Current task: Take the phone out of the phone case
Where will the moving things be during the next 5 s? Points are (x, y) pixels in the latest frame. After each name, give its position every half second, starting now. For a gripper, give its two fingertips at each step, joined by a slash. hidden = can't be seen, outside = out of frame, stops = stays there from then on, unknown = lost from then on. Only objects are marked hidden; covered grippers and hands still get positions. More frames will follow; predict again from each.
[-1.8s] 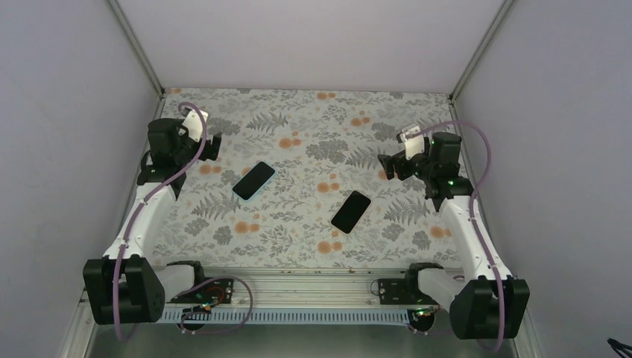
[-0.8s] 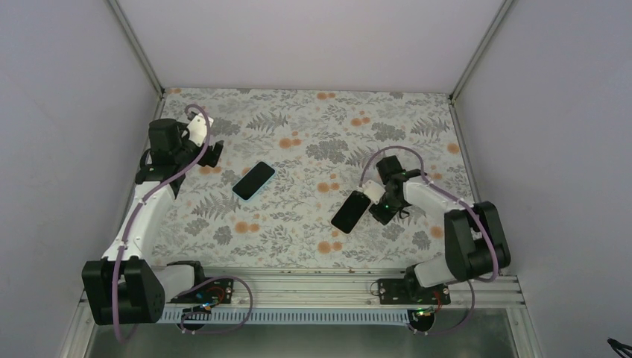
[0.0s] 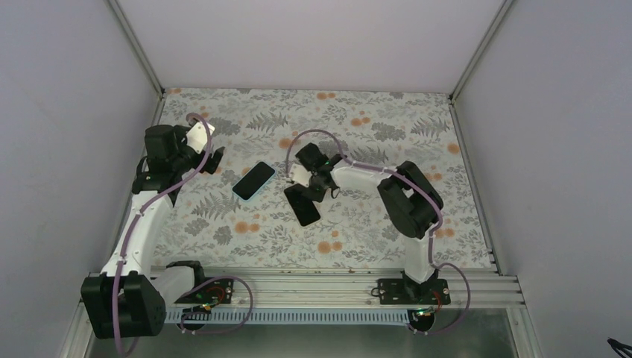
black phone: (302, 205) (296, 206) (297, 206) (299, 205) (312, 206) (322, 207) (325, 204) (327, 203) (325, 193) (319, 170) (308, 161)
beige phone case: (302, 205) (296, 206) (297, 206) (299, 205) (312, 206) (322, 207) (325, 204) (327, 203) (325, 193) (319, 170) (308, 161)
robot's left gripper: (194, 129)/(223, 148) (197, 132)/(225, 151) (198, 131)/(225, 150) (199, 133)/(226, 152) (204, 135)/(230, 154) (210, 136)/(235, 156) (212, 136)/(236, 156) (220, 136)/(242, 157) (257, 137)/(268, 159) (283, 147)/(288, 160) (292, 145)/(296, 152)
robot's right gripper: (311, 191)/(311, 190) (305, 194)/(321, 171) (283, 207)/(304, 188) (286, 206)/(308, 187) (304, 209)/(323, 193) (313, 216)/(331, 195) (327, 219)/(342, 197) (328, 218)/(339, 198) (332, 211)/(343, 191) (323, 187)/(335, 165) (305, 176)/(317, 154)

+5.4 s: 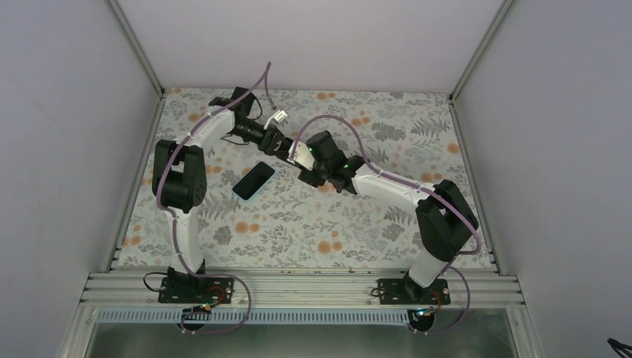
black phone: (298, 155) (298, 155) (304, 154) (310, 162) (312, 170) (318, 171) (319, 175) (316, 180) (319, 184) stops
beige phone case: (298, 155) (298, 155) (304, 154) (311, 161) (313, 169) (318, 171) (319, 175) (316, 180) (320, 183) stops
robot's left gripper: (291, 145)/(295, 152) (292, 148)/(294, 150) (293, 147)/(294, 148) (307, 155)/(307, 159) (307, 162)/(306, 166) (310, 166)/(309, 170) (323, 172)/(322, 175) (321, 205)/(319, 208) (317, 178)/(315, 182) stops
robot's right gripper: (304, 171)/(316, 149) (302, 171)/(314, 149) (322, 156)/(337, 128) (335, 185)/(339, 156) (337, 184)/(338, 158) (339, 182)/(340, 158) (351, 180)/(351, 158) (353, 156)/(356, 131) (356, 187)/(358, 167) (350, 188)/(350, 171) (348, 196)/(348, 180)

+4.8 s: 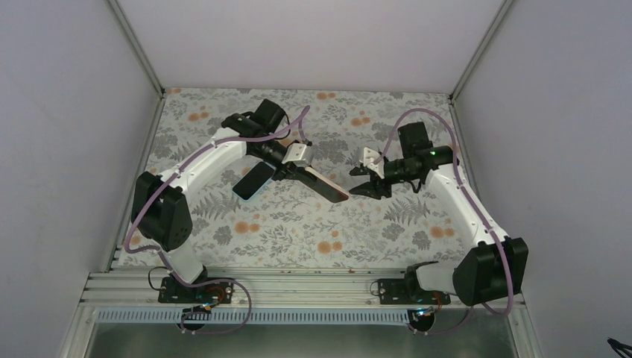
black phone: (322, 184) (321, 184) (319, 180) (316, 178) (313, 176) (313, 174) (325, 157) (341, 105) (333, 87) (327, 91) (327, 89)
beige phone case: (323, 183) (322, 183) (320, 179) (317, 177) (314, 175) (313, 173) (326, 156) (342, 105) (335, 87) (328, 91) (329, 89)
robot's left gripper: (316, 177)/(315, 180) (316, 177)/(315, 180) (314, 174)/(313, 177) (312, 172)/(311, 175) (313, 171)/(311, 174) (310, 168)/(309, 170) (312, 142)/(310, 159) (336, 127)/(341, 145) (331, 110)/(339, 124) (330, 108)/(339, 121) (325, 105)/(335, 117)
robot's right gripper: (350, 192)/(351, 174) (347, 194)/(348, 179) (347, 193)/(348, 178) (342, 188)/(344, 175) (330, 186)/(333, 171) (317, 180)/(318, 176) (335, 161)/(335, 159) (347, 113)/(349, 112) (332, 101)/(334, 101) stops

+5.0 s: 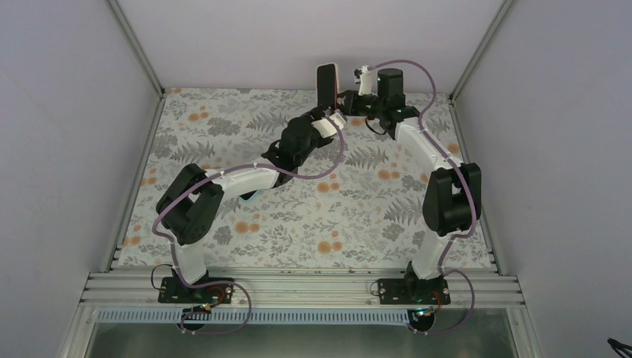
black phone: (327, 89) (329, 83) (324, 81) (322, 77) (323, 82) (285, 71) (228, 121) (193, 167) (199, 169) stops
beige phone case: (329, 89) (331, 83) (326, 81) (325, 77) (327, 83) (358, 97) (358, 142) (349, 174) (349, 184) stops
robot's left gripper: (325, 104)/(335, 116) (325, 99)/(335, 110) (319, 91)/(330, 104) (313, 87)/(322, 96) (317, 93)/(320, 96) (293, 87)/(295, 89) (246, 113)/(246, 114) (198, 167)/(199, 169) (218, 140)/(228, 170) (244, 168)/(244, 168) (244, 175)/(244, 175)
robot's right gripper: (331, 100)/(332, 100) (332, 95)/(333, 95) (326, 95)/(328, 95) (321, 92)/(323, 92) (324, 95)/(326, 95) (351, 105)/(353, 105) (368, 144)/(369, 144) (357, 181)/(358, 181) (359, 158)/(376, 152) (305, 181)/(305, 180) (277, 172)/(277, 171)

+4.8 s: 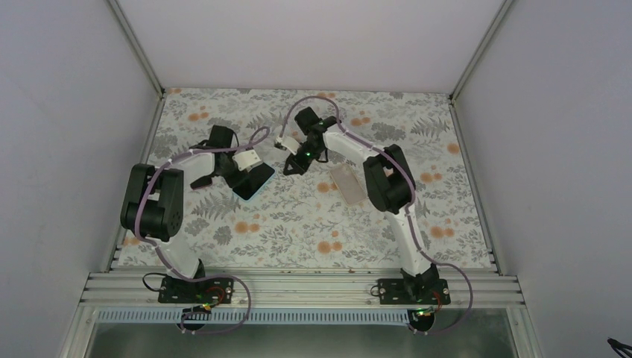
phone in light blue case: (254, 180) (252, 180) (252, 180) (258, 183) (265, 183) (264, 184) (263, 185) (263, 185) (263, 185) (263, 185) (271, 185)
robot's left gripper: (245, 175)/(245, 175) (242, 177)/(242, 177) (236, 178)/(236, 178) (238, 185)/(238, 185) (267, 203)/(267, 203) (252, 158)/(263, 186) (199, 132)/(224, 153) (187, 133)/(214, 151) (184, 133)/(212, 151) (187, 134)/(214, 152) (213, 148)/(234, 164)
robot's right gripper: (285, 174)/(285, 174) (277, 183)/(278, 182) (273, 183)/(273, 182) (271, 179)/(272, 179) (268, 173)/(268, 173) (284, 172)/(298, 157) (258, 200)/(273, 179) (260, 192)/(277, 170) (257, 197)/(274, 177) (262, 196)/(276, 177) (273, 196)/(285, 177)

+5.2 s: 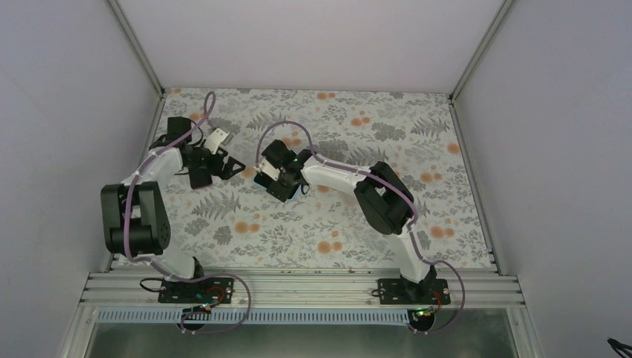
phone in light blue case: (276, 185) (270, 175) (264, 171) (267, 172) (288, 168) (298, 169) (301, 172) (305, 189) (307, 175) stops
robot's left gripper: (228, 153)/(244, 167) (246, 153)/(258, 162) (260, 161)/(264, 165) (265, 167)/(265, 168) (286, 161)/(286, 163) (296, 161)/(296, 164) (298, 167)/(298, 170) (301, 181)/(300, 184) (302, 170)/(301, 173) stops
robot's right gripper: (275, 194)/(287, 175) (270, 185)/(283, 165) (265, 182)/(277, 162) (264, 184)/(279, 158) (319, 181)/(325, 153) (322, 195)/(322, 169) (323, 188)/(322, 164) (335, 165)/(336, 144) (342, 192)/(341, 176) (335, 190)/(335, 177) (334, 189)/(335, 178)

